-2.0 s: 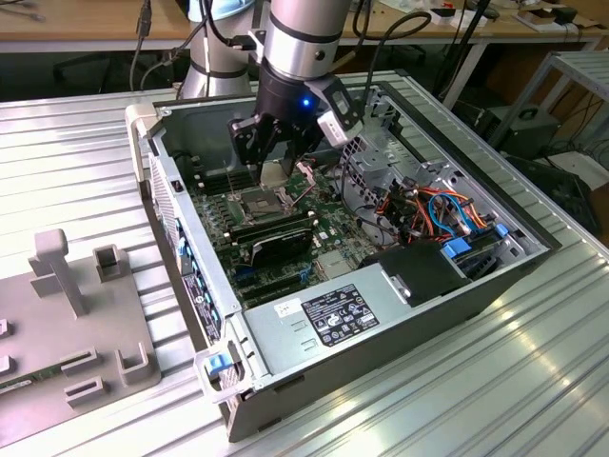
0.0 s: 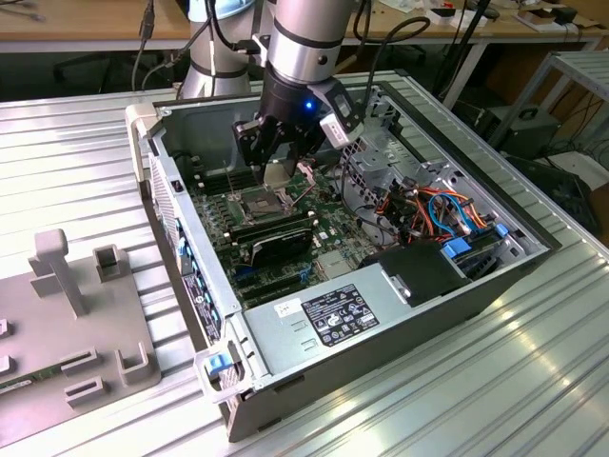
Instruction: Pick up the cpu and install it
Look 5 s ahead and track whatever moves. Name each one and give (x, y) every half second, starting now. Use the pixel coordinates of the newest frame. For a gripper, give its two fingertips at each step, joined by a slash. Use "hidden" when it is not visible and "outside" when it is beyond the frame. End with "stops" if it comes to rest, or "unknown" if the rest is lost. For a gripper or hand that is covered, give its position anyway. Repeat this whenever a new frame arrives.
silver square CPU: (276, 175) (275, 177) (274, 179) (273, 182) (271, 184) (270, 187) (268, 190) (267, 192) stops
gripper: (287, 172)/(260, 178) (287, 174)/(261, 180) (286, 177)/(260, 183) (284, 179)/(258, 185) (282, 181)/(257, 187) (281, 183)/(255, 189) (279, 185)/(254, 191) (278, 189)/(253, 195) stops

